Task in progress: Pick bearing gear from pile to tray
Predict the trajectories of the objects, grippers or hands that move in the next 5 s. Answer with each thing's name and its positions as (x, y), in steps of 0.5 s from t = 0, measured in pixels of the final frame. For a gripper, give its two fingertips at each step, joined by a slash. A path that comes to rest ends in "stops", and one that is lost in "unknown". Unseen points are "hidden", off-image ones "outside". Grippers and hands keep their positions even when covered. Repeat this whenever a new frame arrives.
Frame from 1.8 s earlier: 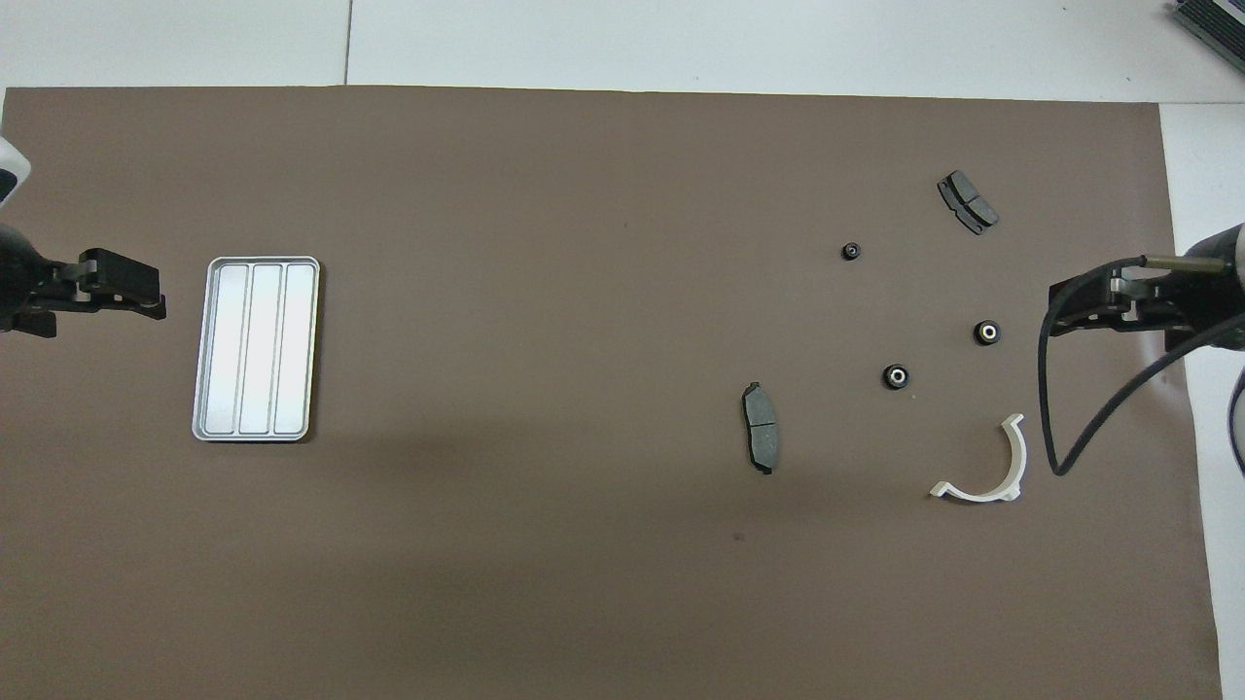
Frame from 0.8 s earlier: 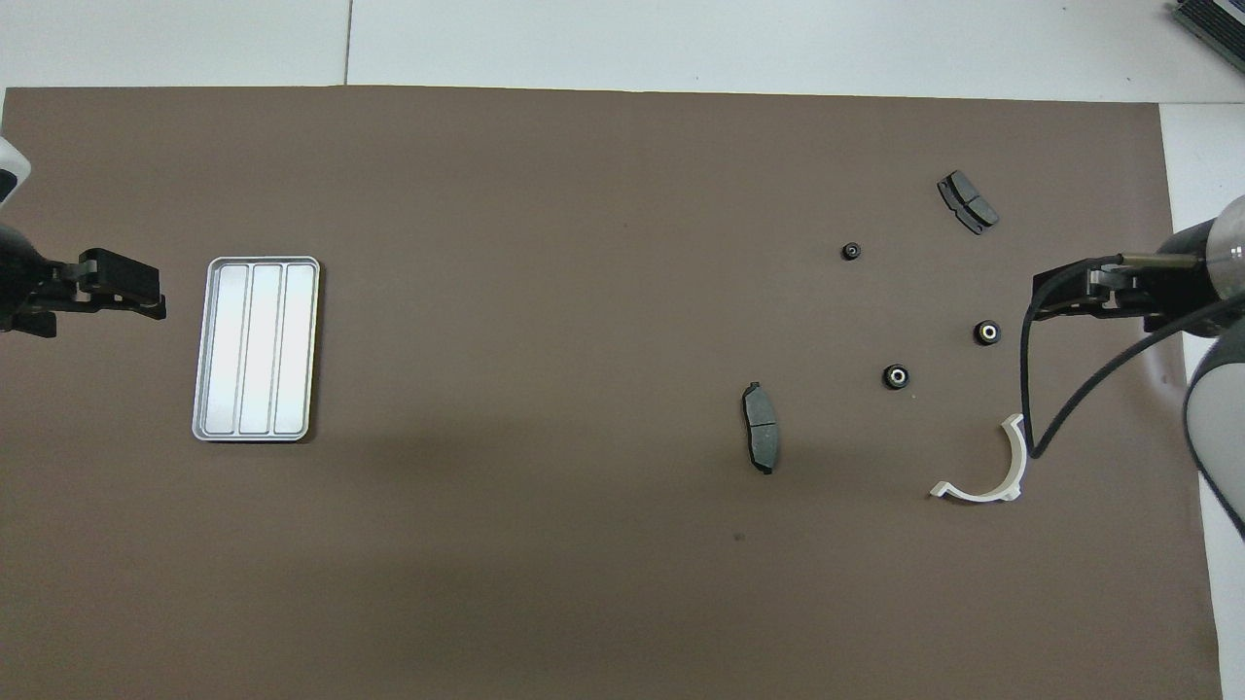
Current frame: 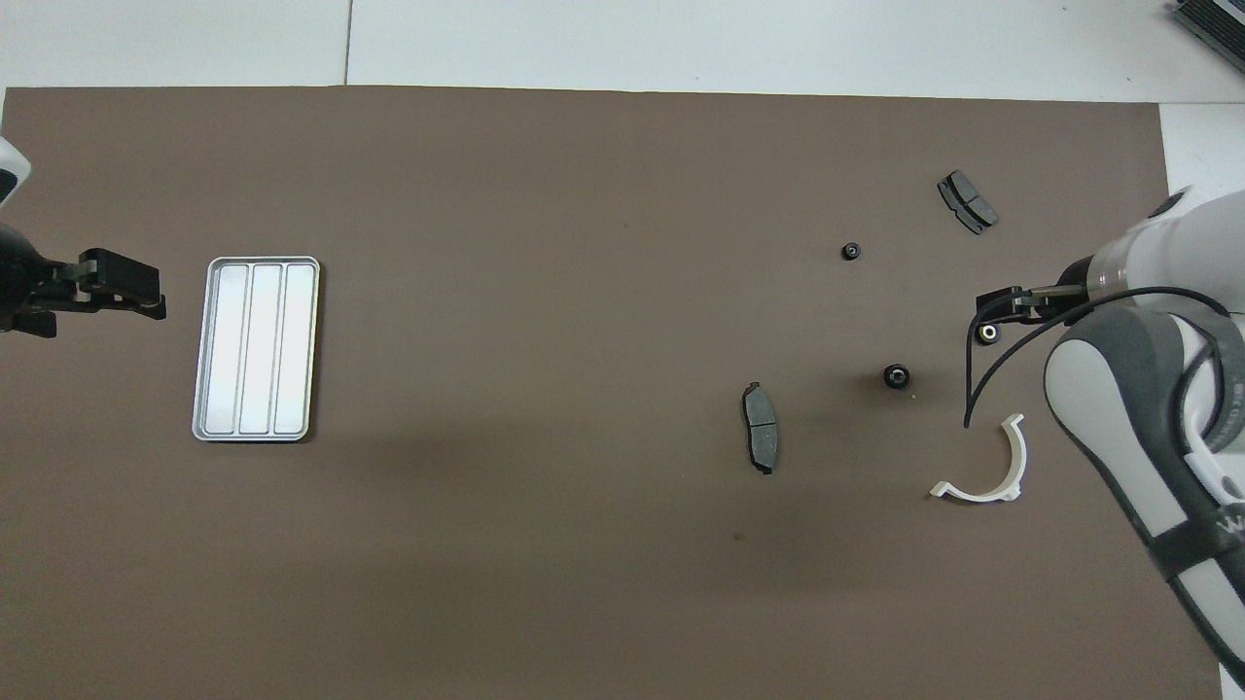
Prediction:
black bearing gear: (986, 332) (986, 332) (986, 332) (986, 332) hidden hidden hidden hidden (572, 362) stops
robot's left gripper: (151, 305)/(46, 323) (151, 305)/(46, 323) (151, 305)/(46, 323) (151, 305)/(46, 323) (151, 305)/(46, 323) (151, 305)/(46, 323) (151, 305)/(46, 323) (151, 305)/(46, 323) (170, 298)/(65, 314) (454, 322)/(362, 338) (566, 335)/(493, 346)
robot's right gripper: (1064, 316)/(985, 316) (1051, 313)/(981, 317) (1023, 322)/(962, 325) (995, 321)/(971, 323) (921, 284)/(896, 285) (773, 297)/(748, 292) (620, 326)/(597, 317) (598, 356)/(561, 344) (697, 312)/(629, 293) (826, 331)/(756, 324) (920, 348)/(854, 355)

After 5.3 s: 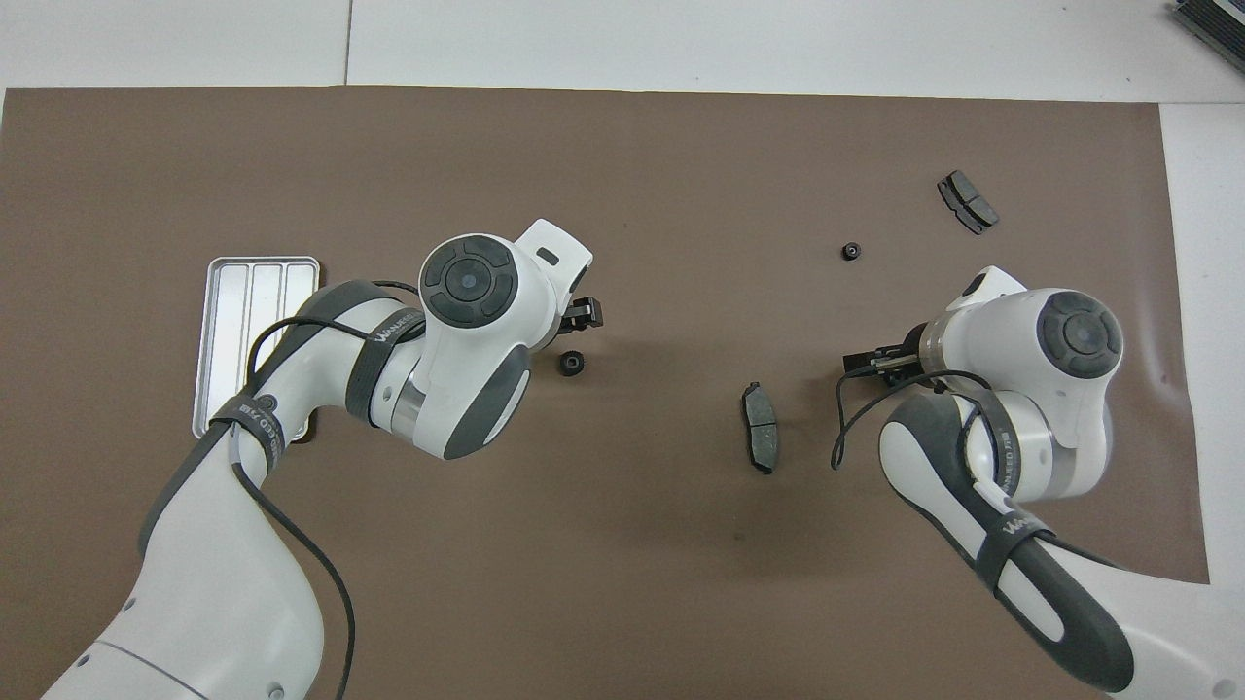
black bearing gear: (572, 362) (572, 362) hidden hidden hidden hidden hidden (239, 299) (241, 317) (243, 323) hidden
black bearing gear: (895, 375) (895, 375) hidden hidden hidden hidden hidden hidden hidden (584, 360) (584, 360)
robot's left gripper: (575, 318)/(509, 329) (575, 323)/(516, 328) (597, 351)/(542, 353) (591, 357)/(550, 357) (583, 360)/(554, 361) (550, 339)/(526, 341) (370, 269)/(343, 273) (232, 307)/(206, 308) (257, 308)/(213, 308) (367, 295)/(315, 301) (519, 328)/(471, 335)
robot's right gripper: (919, 357)/(854, 366) (935, 367)/(875, 377) (910, 370)/(886, 374) (885, 348)/(860, 351) (854, 342)/(828, 343) (826, 343)/(800, 343) (751, 346)/(727, 342) (625, 361)/(602, 351) (614, 358)/(573, 338) (711, 302)/(648, 279) (830, 258)/(765, 251)

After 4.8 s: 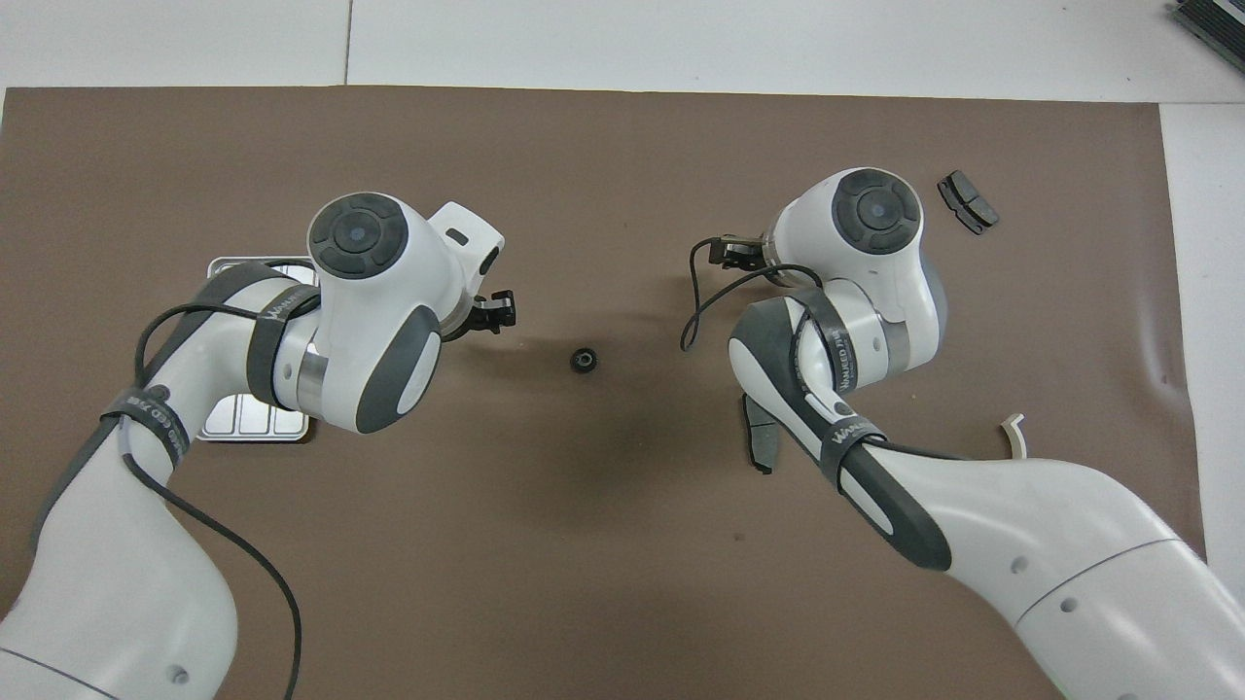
black bearing gear: (584, 360) (584, 360) (584, 360) hidden hidden hidden hidden hidden (420, 316) (305, 349) (253, 377)
robot's left gripper: (487, 320)/(436, 329) (563, 328)/(517, 335) (577, 332)/(532, 338) (604, 353)/(560, 356) (598, 356)/(560, 358) (597, 353)/(561, 356) (592, 352)/(567, 354) (575, 339)/(549, 342) (400, 288)/(373, 294) (261, 336)/(235, 337) (263, 352)/(216, 352)
robot's right gripper: (791, 272)/(726, 261) (863, 252)/(801, 252) (870, 246)/(819, 248) (857, 250)/(837, 251) (854, 253)/(838, 254) (854, 250)/(837, 251) (843, 266)/(825, 266) (778, 282)/(761, 280) (653, 341)/(636, 338) (604, 380)/(581, 376) (654, 352)/(586, 337)

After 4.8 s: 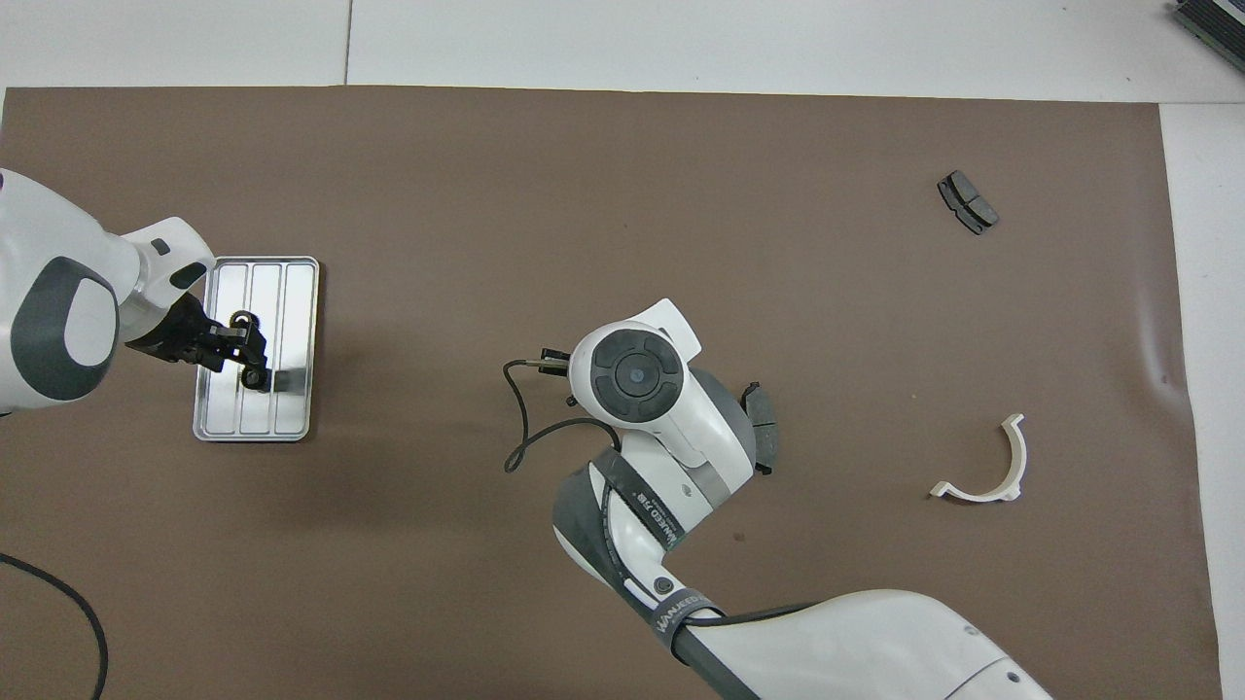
small black bearing gear: hidden hidden (586, 379) (586, 379) hidden hidden hidden hidden hidden hidden (263, 354)
robot's left gripper: (256, 360)/(217, 361) (333, 326)/(271, 332) (539, 339)/(487, 352) (576, 341)/(528, 351) (607, 376)/(563, 382) (597, 373)/(570, 376) (591, 370)/(573, 372) (487, 297)/(469, 302) (292, 289)/(273, 292) (269, 314)/(230, 317) (217, 250)/(138, 256)
robot's right gripper: (628, 372)/(570, 362) (751, 313)/(679, 297) (937, 296)/(853, 285) (1094, 289)/(995, 282) (1128, 311)/(1024, 307) (1120, 318)/(1017, 319) stops

